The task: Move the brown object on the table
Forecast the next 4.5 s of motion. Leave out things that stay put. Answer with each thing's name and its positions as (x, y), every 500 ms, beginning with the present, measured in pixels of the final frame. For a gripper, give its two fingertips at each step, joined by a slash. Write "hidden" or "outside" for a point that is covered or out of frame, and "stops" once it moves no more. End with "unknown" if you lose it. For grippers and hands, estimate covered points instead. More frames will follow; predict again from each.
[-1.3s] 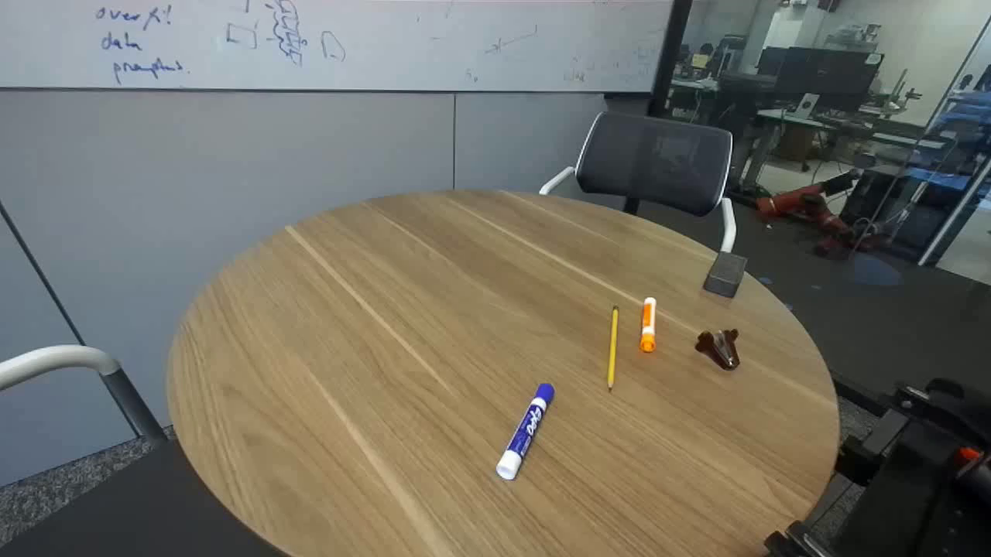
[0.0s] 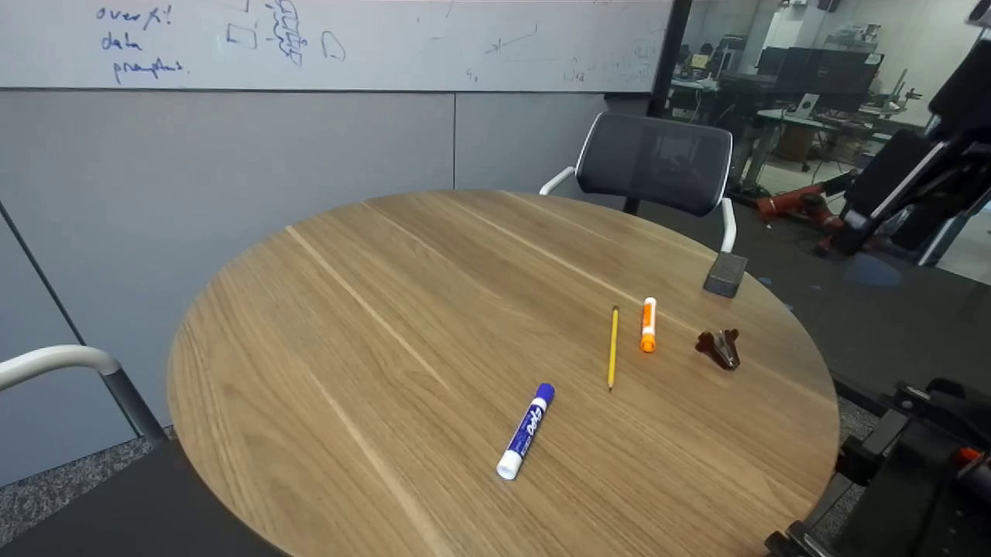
brown staple remover: (718, 348) (718, 348) (718, 348) (720, 349) (731, 351) (733, 360) (704, 398) (668, 430) (631, 455) (639, 452)
gripper: (906, 247)/(848, 252) (830, 294)/(770, 308) (788, 333)/(730, 350) (750, 348)/(698, 362) (709, 343)/(690, 347) (751, 359)/(733, 366) (765, 410)/(750, 424) (654, 420)/(637, 435) (619, 441)/(602, 456) (663, 432)/(623, 471)

